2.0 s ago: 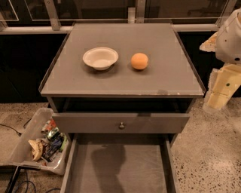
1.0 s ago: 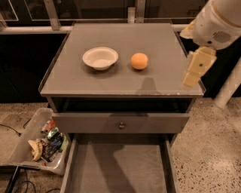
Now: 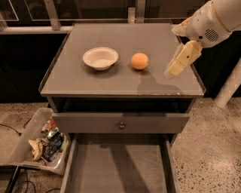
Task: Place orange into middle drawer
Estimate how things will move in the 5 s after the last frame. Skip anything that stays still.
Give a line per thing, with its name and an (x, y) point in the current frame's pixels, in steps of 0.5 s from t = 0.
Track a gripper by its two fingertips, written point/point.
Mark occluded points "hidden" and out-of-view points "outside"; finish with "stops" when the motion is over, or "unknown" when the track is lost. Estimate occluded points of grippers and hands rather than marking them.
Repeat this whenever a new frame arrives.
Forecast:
orange: (139, 61) (139, 61) (139, 61) (139, 61) (139, 61) (139, 61) (140, 60) (141, 60) (142, 59) (143, 60) (144, 58)
robot gripper: (168, 76)/(172, 30) (158, 71)/(166, 30) (145, 67)/(157, 32) (136, 68)/(151, 35) (131, 69)/(148, 38) (131, 68)/(147, 41) (132, 63)/(140, 48) (133, 62)/(140, 48) (133, 61)/(140, 49) (134, 62)/(141, 49) (135, 60)/(141, 47)

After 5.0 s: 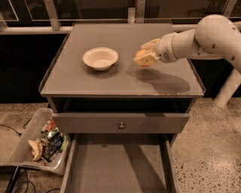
orange: (144, 58) (152, 60) (161, 67) (167, 82) (162, 100) (156, 114) (154, 118) (149, 130) (145, 138) (142, 142) (138, 142)
robot gripper: (135, 60)/(141, 47) (143, 63)/(149, 47) (152, 72)/(159, 53) (157, 87)/(165, 68) (152, 105)/(161, 87) (146, 118)/(155, 101) (144, 121)/(153, 105) (140, 132)/(149, 119) (137, 139)/(145, 127) (134, 143)/(142, 132) (131, 144)/(139, 133)

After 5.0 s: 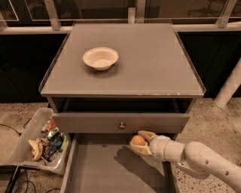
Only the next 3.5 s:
orange: (138, 142) (136, 146) (133, 150) (131, 153) (130, 155) (129, 155) (130, 156) (130, 158)
robot gripper: (131, 144)/(139, 133) (128, 149)/(136, 137) (126, 153)/(133, 141) (124, 157)/(130, 145) (123, 158)/(129, 146) (122, 159)/(129, 147) (122, 159)/(129, 148) (123, 163)/(129, 150)

